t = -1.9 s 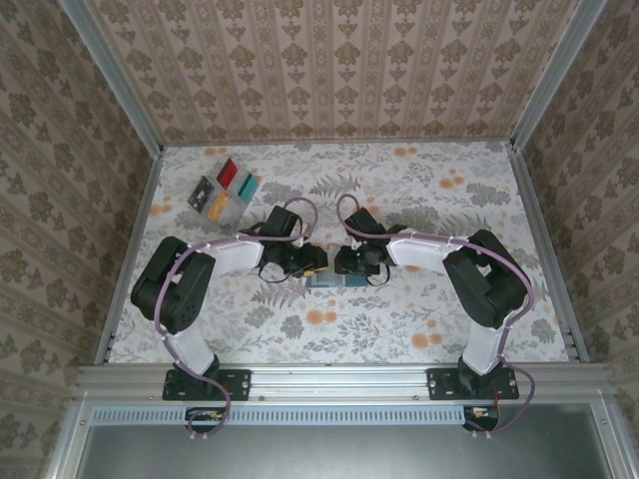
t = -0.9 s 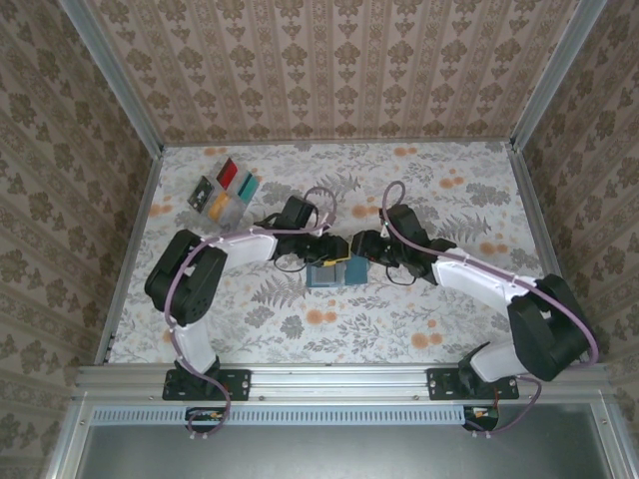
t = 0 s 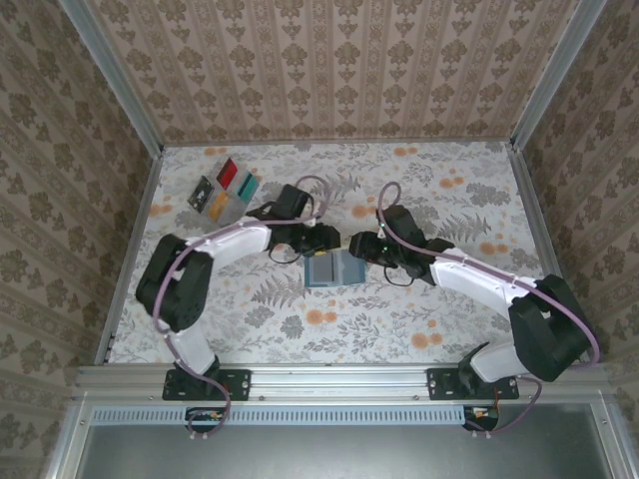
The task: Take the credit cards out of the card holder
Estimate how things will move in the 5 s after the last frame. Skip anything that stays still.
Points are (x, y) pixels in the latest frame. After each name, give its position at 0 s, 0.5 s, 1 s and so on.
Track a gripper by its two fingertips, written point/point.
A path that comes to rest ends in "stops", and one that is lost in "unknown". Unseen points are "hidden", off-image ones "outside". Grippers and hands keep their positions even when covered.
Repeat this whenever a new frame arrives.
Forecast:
robot's left gripper: (330, 250)/(339, 247) (288, 263)/(300, 257) (301, 268)/(312, 263) (310, 267)/(320, 263) (311, 269)/(320, 265) (315, 263)/(325, 258) (323, 270)/(331, 266) (349, 259)/(358, 255) (333, 257)/(341, 254) (315, 260)/(320, 258) (315, 264)/(319, 262)
robot's right gripper: (352, 246)/(365, 250) (324, 263)/(339, 264) (331, 271)/(342, 271) (335, 270)/(343, 270) (336, 269)/(342, 270) (336, 268)/(340, 269) (338, 267)/(347, 268) (358, 248)/(371, 251) (347, 251)/(358, 253) (336, 256)/(342, 259) (335, 261)/(340, 263)

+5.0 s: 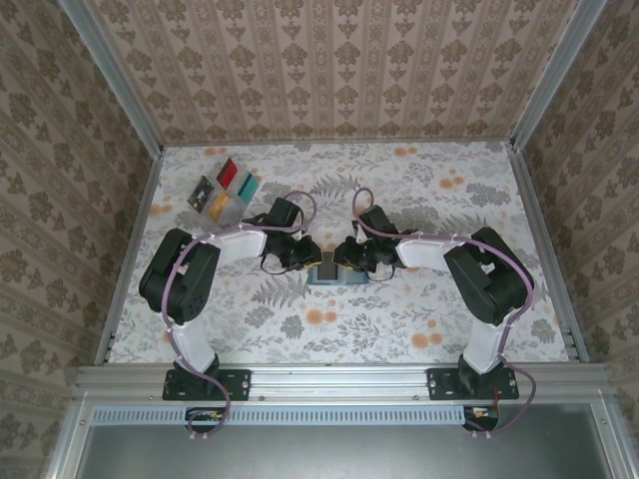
black credit card: (327, 265) (327, 265) (327, 265) (327, 265) (327, 264) (327, 264) (332, 264) (341, 263) (343, 256) (338, 239) (333, 222)
robot's left gripper: (315, 264)/(319, 262) (315, 264)/(319, 262) (315, 263)/(318, 261) (314, 263)/(319, 261) (314, 263)/(319, 261) (314, 263)/(318, 261) (314, 263)/(319, 260) (311, 263)/(318, 260) (312, 258)/(326, 251) (321, 246)/(334, 232) (327, 232)/(331, 222)
robot's right gripper: (335, 261)/(340, 263) (334, 262)/(339, 264) (336, 262)/(337, 263) (341, 262)/(342, 263) (337, 264)/(341, 267) (335, 264)/(339, 266) (341, 263)/(341, 263) (350, 261)/(350, 262) (354, 254)/(354, 255) (344, 237)/(345, 237) (342, 219)/(342, 220)

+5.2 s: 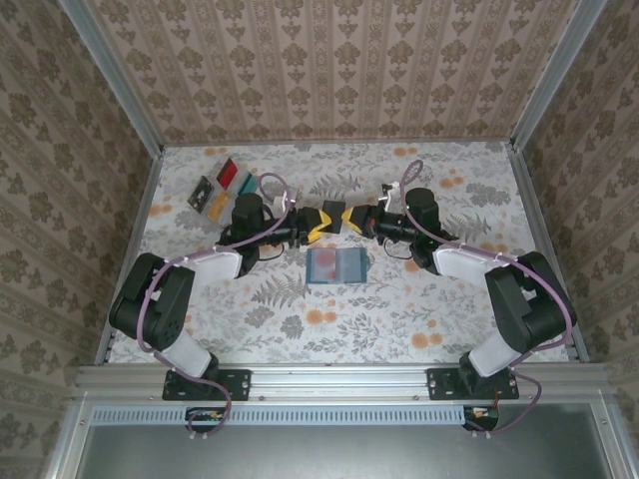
black credit card: (332, 217) (316, 214) (285, 210) hidden (204, 190) (200, 187) (200, 189) stops
robot's left gripper: (328, 227)/(330, 221) (325, 228)/(325, 228) (286, 222)/(286, 222) (218, 197)/(218, 197) (198, 198)/(198, 198) (194, 189)/(194, 189) (195, 193)/(196, 193) (193, 195)/(201, 198) (184, 184)/(206, 191) (178, 184)/(215, 183) (198, 229)/(230, 218)
robot's right gripper: (343, 216)/(344, 217) (345, 217)/(352, 228) (366, 221)/(392, 232) (375, 227)/(404, 237) (372, 223)/(401, 233) (370, 223)/(397, 234) (370, 223)/(397, 234) (370, 223)/(397, 235) (369, 223)/(396, 235) (336, 245)/(365, 249) (314, 266)/(338, 264)

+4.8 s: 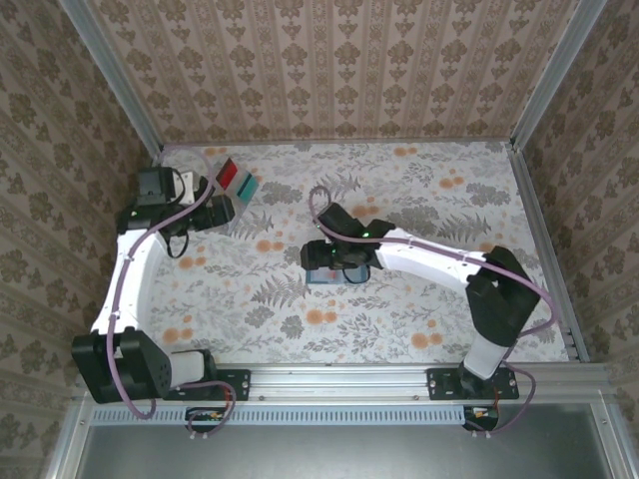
robot's left gripper: (194, 219)/(228, 210) (209, 233)/(238, 219) (255, 244)/(276, 233) (296, 260)/(304, 256) (315, 268)/(320, 266) (313, 274)/(318, 272) (314, 272)/(320, 270) (316, 273)/(322, 270) (316, 271)/(322, 268) (315, 271)/(319, 269) (316, 272)/(318, 271)
robot's right gripper: (309, 260)/(334, 259) (324, 269)/(345, 268) (335, 271)/(351, 271) (339, 270)/(350, 271) (337, 269)/(345, 270) (339, 269)/(345, 270) (339, 269)/(344, 270) (338, 269)/(343, 270) (337, 268)/(342, 270) (333, 263)/(347, 265) (332, 273)/(343, 274)

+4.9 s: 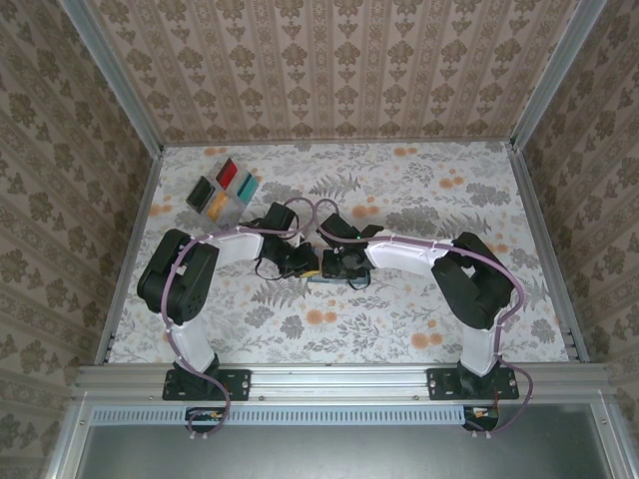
robot's left gripper: (316, 272)/(318, 271) (314, 270)/(316, 269) (314, 267)/(318, 265) (314, 268)/(319, 265) (319, 269)/(324, 266) (322, 267)/(322, 267) (335, 263)/(344, 259) (342, 270)/(356, 264) (316, 251)/(331, 244) (315, 259)/(319, 257) (319, 261)/(321, 260)
robot's right gripper: (329, 272)/(340, 272) (337, 274)/(344, 275) (336, 271)/(342, 272) (336, 271)/(341, 271) (336, 271)/(341, 272) (337, 266)/(347, 268) (355, 255)/(374, 262) (371, 250)/(391, 258) (354, 255)/(368, 260) (337, 259)/(344, 262) (334, 259)/(339, 261)

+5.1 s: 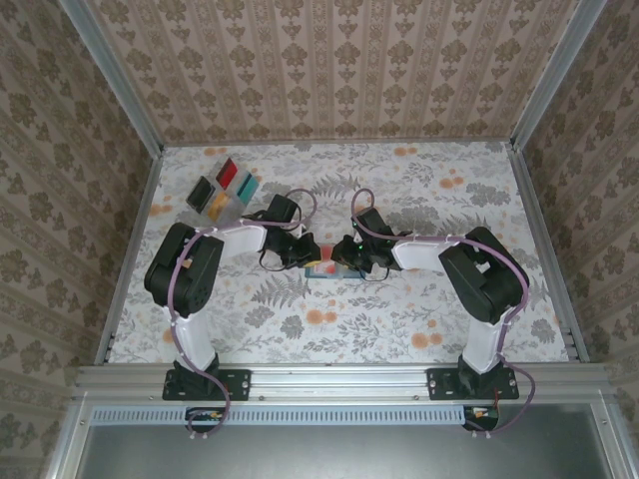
red and white credit card: (326, 259) (326, 259) (326, 259) (326, 259) (326, 259) (345, 255) (352, 245) (354, 237) (353, 235) hidden hidden
robot's left gripper: (318, 262)/(320, 262) (315, 261)/(319, 259) (313, 262)/(316, 261) (314, 263)/(316, 262) (312, 262)/(316, 260) (307, 260)/(319, 255) (301, 237)/(323, 239) (320, 236)/(339, 254) (340, 235)/(351, 255) (347, 240)/(348, 243) (331, 235)/(331, 235)
robot's right gripper: (333, 258)/(338, 260) (335, 258)/(340, 260) (332, 259)/(337, 261) (332, 261)/(336, 263) (335, 261)/(336, 261) (352, 256)/(352, 257) (360, 243)/(361, 244) (359, 236)/(360, 236) (358, 236)/(358, 237) (356, 235)/(357, 236) (366, 211)/(380, 236)

